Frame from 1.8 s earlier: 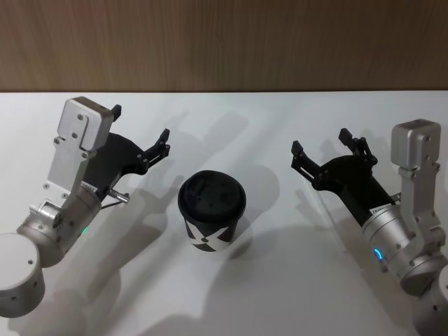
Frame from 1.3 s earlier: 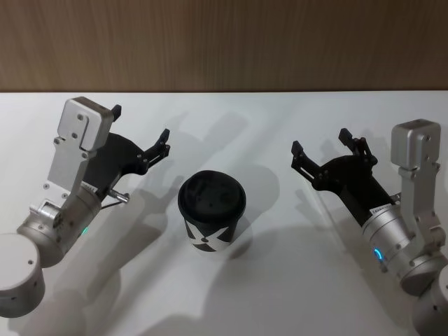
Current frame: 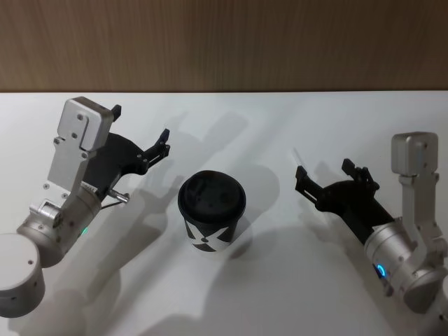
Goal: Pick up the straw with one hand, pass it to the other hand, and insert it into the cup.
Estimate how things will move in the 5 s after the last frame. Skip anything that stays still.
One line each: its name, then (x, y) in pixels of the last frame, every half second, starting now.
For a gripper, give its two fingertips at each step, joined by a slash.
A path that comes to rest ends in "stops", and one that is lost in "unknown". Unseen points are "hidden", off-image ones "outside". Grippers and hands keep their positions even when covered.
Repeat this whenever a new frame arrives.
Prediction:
translucent white straw: (316, 193) (316, 193) (316, 193) (316, 193) (316, 193) (316, 193) (315, 193) (313, 194) (311, 177) (308, 138) (305, 99)
robot's right gripper: (301, 166)/(346, 159) (303, 195)/(348, 185) (310, 208)/(355, 197) (311, 216)/(356, 205) (311, 218)/(356, 207) (314, 219)/(351, 210) (324, 220)/(341, 216) (331, 222)/(334, 221) (332, 217)/(333, 217) (333, 184)/(335, 184) (328, 140)/(330, 139)

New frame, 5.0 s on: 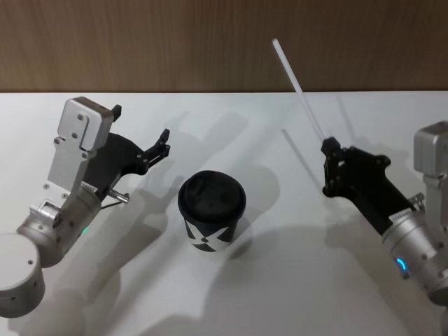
translucent white straw: (305, 99) (283, 52) (259, 21) (231, 5) (213, 1) (207, 0) stops
robot's left gripper: (119, 107)/(165, 132) (119, 107)/(165, 132) (119, 107)/(165, 132) (119, 107)/(165, 132) (121, 98)/(169, 122) (117, 71)/(167, 95) (112, 48)/(163, 71) (126, 29)/(175, 52) (120, 7)/(167, 27) (110, 0)/(152, 20) outside/(145, 12)
robot's right gripper: (328, 140)/(330, 139) (309, 92)/(310, 92) (283, 53)/(285, 51) (245, 23)/(247, 21) (223, 8)/(225, 6) (217, 4)/(218, 2) stops

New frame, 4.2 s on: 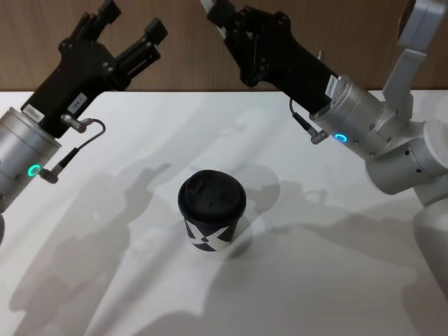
robot's left gripper: (114, 3)/(160, 23) outside/(149, 17) outside/(146, 8) outside outside outside outside outside outside outside outside

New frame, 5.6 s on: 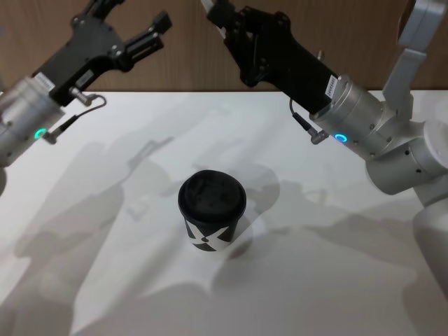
translucent white straw: (206, 0) (206, 0) (206, 0) (206, 0) (204, 0) (185, 1) (179, 3) (181, 1) stops
robot's left gripper: outside/(166, 14) outside/(128, 32) outside/(114, 29) outside/(129, 25) outside/(132, 12) outside outside outside outside outside outside
robot's right gripper: (215, 1)/outside (215, 1)/outside (215, 1)/outside (215, 1)/outside (216, 3)/(217, 1) (209, 23)/(210, 21) (207, 29)/(208, 27) (209, 28)/(210, 26) stops

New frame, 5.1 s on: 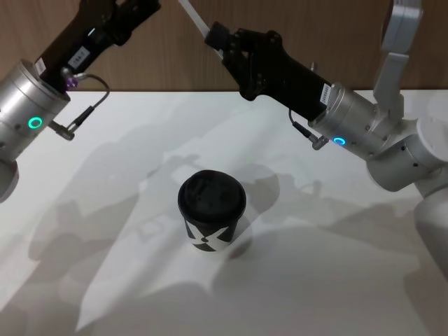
translucent white straw: (183, 1) (183, 1) (183, 1) (182, 1) (182, 1) (181, 0) (181, 0) (180, 0) (175, 11) (171, 21) (166, 32)
robot's left gripper: outside outside outside outside outside outside outside outside outside outside (166, 24)/(168, 25)
robot's right gripper: (211, 27)/(212, 25) (211, 27)/(211, 25) (211, 27)/(211, 25) (211, 27)/(211, 25) (211, 27)/(211, 25) (211, 27)/(211, 25) (211, 27)/(211, 25) (202, 32)/(212, 16) (196, 42)/(216, 6) (195, 46)/(219, 4) (195, 46)/(219, 4)

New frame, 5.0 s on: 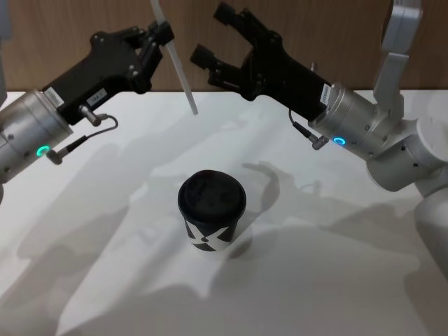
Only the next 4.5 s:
translucent white straw: (166, 32) (158, 48) (155, 52) (167, 63) (178, 73) (190, 84) (187, 88) (196, 98) (207, 108) (212, 111)
robot's left gripper: (166, 24)/(168, 25) (158, 40)/(160, 41) (154, 43)/(156, 45) (162, 46)/(164, 47) (185, 58)/(187, 59) (189, 66)/(190, 67) (184, 68)/(185, 70) (197, 85)/(198, 86) (209, 96)/(210, 98) (213, 99)/(214, 100)
robot's right gripper: (195, 46)/(219, 4) (197, 45)/(221, 3) (206, 49)/(231, 8) (214, 62)/(241, 24) (215, 78)/(244, 41) (216, 83)/(245, 46) stops

